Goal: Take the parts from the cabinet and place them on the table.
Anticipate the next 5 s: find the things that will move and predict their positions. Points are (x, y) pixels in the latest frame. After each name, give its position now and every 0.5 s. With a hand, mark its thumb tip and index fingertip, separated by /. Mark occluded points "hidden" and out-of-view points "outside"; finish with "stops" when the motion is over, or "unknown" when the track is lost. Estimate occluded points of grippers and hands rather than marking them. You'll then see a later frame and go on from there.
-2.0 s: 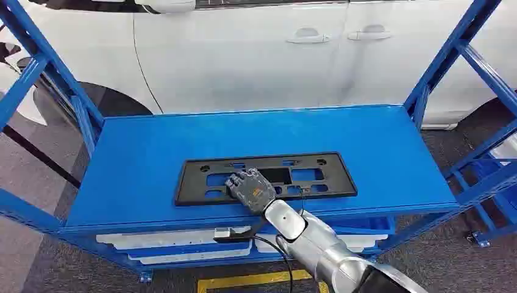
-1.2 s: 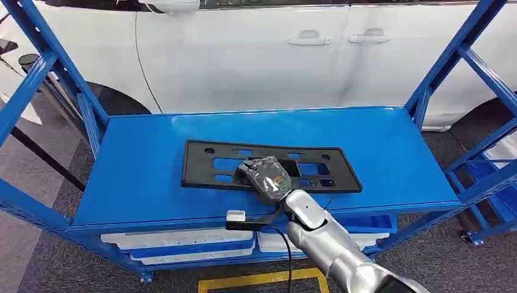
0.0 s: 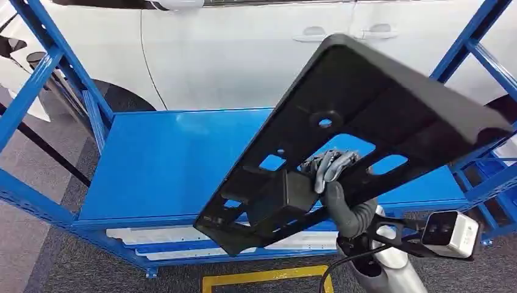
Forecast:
black license plate holder: (331, 158) (337, 233) (339, 271) (331, 210) (307, 198) (313, 203) (318, 210) (314, 210) (307, 221) (313, 215) (320, 207)
right robot hand: (332, 185)/(319, 189) (325, 247)/(310, 251) (330, 279)/(315, 285) (342, 226)/(331, 231) (322, 205)/(311, 211) (326, 211)/(315, 218) (333, 218)/(322, 223) (328, 218)/(317, 225) (318, 229)/(308, 235) (322, 226)/(311, 232) (326, 222)/(314, 228)

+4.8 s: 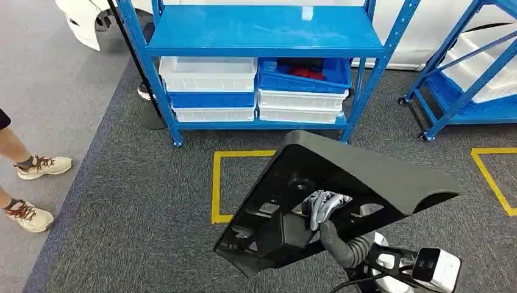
black license plate holder: (319, 209) (321, 205) (327, 208) (346, 242) (364, 247) (372, 206) (369, 208) (368, 205) (364, 190) (357, 190) (358, 185)
right robot hand: (326, 223)/(313, 228) (326, 221)/(314, 227) (327, 225)/(316, 228) (346, 256)/(332, 255) (389, 259)/(375, 259) (392, 228)/(376, 229) (385, 229)/(369, 231) (385, 225)/(369, 228) (384, 211)/(369, 215) (369, 209)/(357, 212) (371, 202)/(358, 206)

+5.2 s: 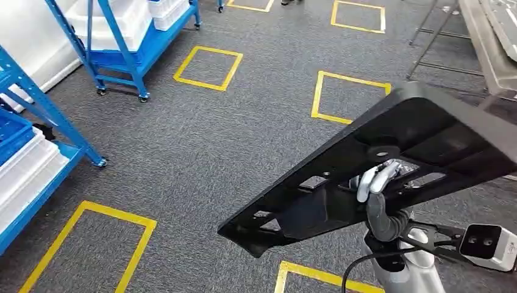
black license plate holder: (359, 178) (359, 174) (359, 185) (368, 174) (368, 182) (360, 176) (353, 169) (348, 164) (343, 158) (340, 153) (336, 153)
right robot hand: (376, 195)/(362, 200) (381, 195)/(367, 199) (375, 204)/(361, 208) (387, 201)/(372, 204) (386, 206)/(372, 209) (375, 199)/(361, 202) (365, 192)/(352, 196) (360, 185)/(347, 189) (354, 178)/(341, 182) (359, 175)/(345, 180) (354, 177)/(340, 181)

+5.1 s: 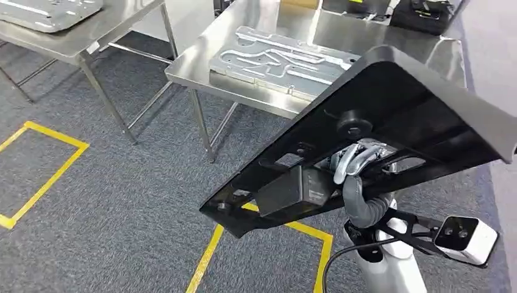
black license plate holder: (335, 154) (332, 150) (327, 154) (325, 157) (325, 160) (329, 162) (335, 166) (373, 40) (327, 36) (269, 86) (264, 114)
right robot hand: (352, 177)/(338, 181) (344, 174)/(331, 178) (336, 176)/(324, 180) (333, 179)/(321, 183) (332, 180)/(320, 185) (336, 183)/(323, 186) (342, 186)/(328, 189) (427, 37)/(404, 42) (355, 40)/(343, 24) (247, 80)/(239, 61) (226, 110)/(218, 95)

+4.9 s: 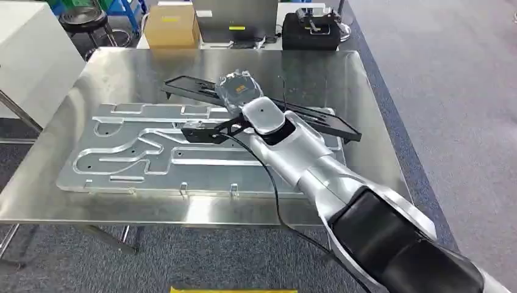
black license plate holder: (263, 108) (268, 140) (281, 150) (286, 156) (291, 158) (300, 158) (288, 146) (282, 128) (280, 111) (276, 95) (273, 78)
right robot hand: (226, 101)/(218, 86) (227, 143)/(220, 130) (220, 151)/(217, 137) (216, 143)/(220, 109) (215, 124)/(227, 62) outside outside outside outside outside outside

